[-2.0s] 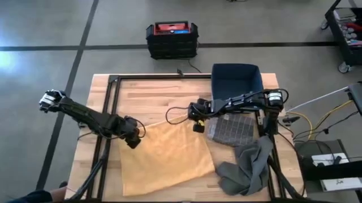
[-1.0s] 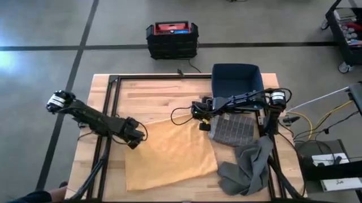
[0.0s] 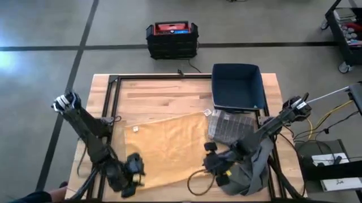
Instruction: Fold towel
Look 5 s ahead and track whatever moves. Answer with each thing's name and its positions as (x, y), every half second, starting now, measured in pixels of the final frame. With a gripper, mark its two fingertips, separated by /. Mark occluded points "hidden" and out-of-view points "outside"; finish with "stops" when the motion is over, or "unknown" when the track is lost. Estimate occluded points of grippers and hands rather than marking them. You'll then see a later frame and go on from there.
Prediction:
yellow towel: (169, 151) (169, 151) (169, 151) (168, 152) (168, 154) (169, 162) (169, 167) (167, 159) (167, 155) stops
left gripper: (142, 175)/(144, 185) (134, 190)/(137, 197) (135, 186)/(139, 192) (136, 187)/(138, 190) (135, 190)/(136, 192) (133, 196)/(135, 198) (131, 196)/(132, 198) (127, 175)/(128, 177) (127, 157)/(128, 159) (127, 153)/(129, 155) (127, 149)/(129, 151)
right gripper: (204, 166)/(204, 158) (208, 180)/(208, 173) (205, 178)/(205, 171) (205, 176)/(205, 173) (206, 177)/(206, 176) (209, 184)/(209, 182) (208, 184)/(208, 182) (195, 156)/(195, 155) (188, 140)/(188, 138) (188, 136)/(188, 134) (189, 133)/(189, 131)

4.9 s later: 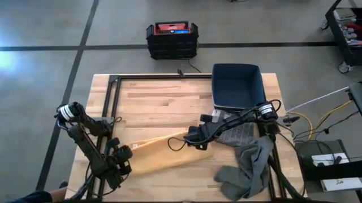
yellow towel: (167, 153) (167, 152) (167, 152) (168, 157) (167, 161) (167, 161) (167, 161) (167, 160) (168, 160) (169, 162) (168, 165)
left gripper: (128, 150)/(129, 152) (126, 147)/(127, 148) (132, 157)/(135, 163) (133, 157)/(135, 160) (132, 152)/(134, 155) (135, 145)/(136, 147) (136, 145)/(138, 148) (136, 146)/(139, 151) (140, 155)/(142, 162) (142, 164)/(144, 170) (141, 163)/(142, 169)
right gripper: (188, 133)/(188, 131) (189, 131)/(190, 129) (191, 142)/(191, 138) (194, 151)/(194, 148) (193, 148)/(193, 146) (197, 148)/(197, 145) (197, 148)/(197, 146) (196, 152)/(196, 148) (193, 159)/(193, 154) (197, 166)/(197, 161) (207, 170)/(208, 166)

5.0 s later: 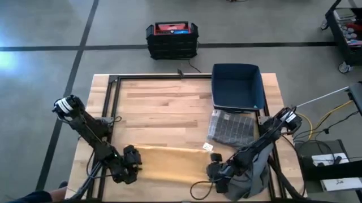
yellow towel: (168, 165) (167, 165) (167, 165) (167, 166) (169, 166) (178, 164) (176, 164) (167, 168) (163, 170) (161, 171) (160, 171)
left gripper: (141, 163)/(142, 169) (143, 166)/(143, 173) (150, 162)/(151, 169) (158, 164)/(159, 169) (159, 164)/(159, 170) (157, 167)/(158, 171) (162, 168)/(163, 171) (163, 168)/(163, 171) (159, 171)/(159, 174) (154, 175)/(155, 178) (150, 175)/(151, 179)
right gripper: (207, 170)/(208, 166) (216, 164)/(217, 157) (210, 166)/(212, 158) (206, 165)/(208, 160) (204, 162)/(205, 161) (215, 152)/(216, 150) (207, 152)/(208, 150) (183, 159)/(184, 157) (171, 165)/(172, 163) (163, 169)/(164, 168) (157, 174)/(158, 172)

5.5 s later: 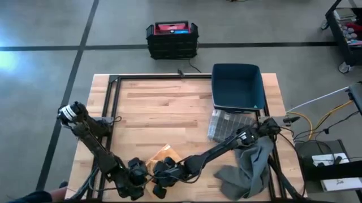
left gripper: (148, 173)/(149, 179) (149, 172)/(151, 178) (151, 172)/(152, 177) (152, 172)/(153, 177) (148, 175)/(149, 180) (143, 179)/(145, 184) (143, 182)/(144, 187) (149, 188)/(150, 192) (150, 191)/(150, 194) (151, 188)/(151, 190) (151, 181)/(151, 183)
right gripper: (151, 179)/(152, 177) (151, 179)/(152, 177) (150, 180)/(151, 178) (150, 181)/(151, 178) (153, 181)/(153, 178) (155, 182)/(155, 177) (159, 181)/(158, 175) (168, 178)/(167, 172) (170, 173)/(169, 166) (176, 170)/(175, 163) (177, 149)/(179, 142)

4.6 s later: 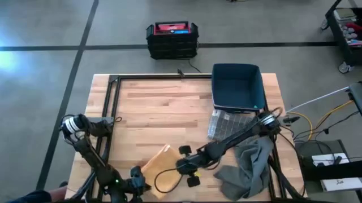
yellow towel: (163, 172) (163, 172) (163, 173) (162, 174) (162, 175) (162, 176) (186, 155) (211, 134) (228, 123) (235, 127) (235, 128)
left gripper: (151, 187)/(151, 189) (151, 181)/(151, 183) (151, 179)/(151, 181) (156, 174)/(156, 177) (165, 166)/(165, 169) (164, 166)/(165, 169) (159, 165)/(159, 167) (153, 163)/(154, 166) (150, 162)/(150, 165) stops
right gripper: (177, 170)/(176, 163) (176, 150)/(178, 143) (171, 155)/(174, 149) (171, 157)/(174, 153) (171, 158)/(174, 156) (171, 160)/(173, 158) (191, 144)/(192, 142) (211, 127)/(212, 125) (226, 120)/(227, 118) (236, 126)/(238, 124) (235, 129)/(237, 123)

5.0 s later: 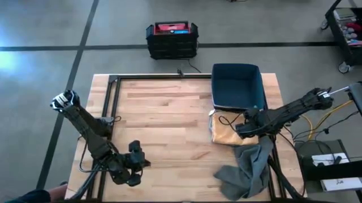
dark gray towel: (247, 170) (247, 170) (244, 172) (208, 167) (182, 159) (180, 156) (180, 155) (180, 155) (178, 154) (177, 153) (178, 151)
left gripper: (150, 162)/(150, 165) (150, 162)/(150, 165) (151, 164)/(151, 166) (152, 164)/(152, 167) (153, 162)/(153, 166) (155, 161)/(156, 167) (161, 162)/(163, 168) (164, 160)/(165, 163) (160, 152)/(161, 155) (157, 148)/(158, 150) (157, 147)/(158, 149)
right gripper: (235, 129)/(237, 123) (230, 130)/(232, 122) (230, 166)/(231, 161) (198, 167)/(199, 164) (173, 155)/(175, 150) (179, 156)/(181, 149) (195, 162)/(197, 156) (198, 158)/(199, 156) (196, 155)/(197, 152) (192, 151)/(193, 148) (185, 146)/(188, 141)

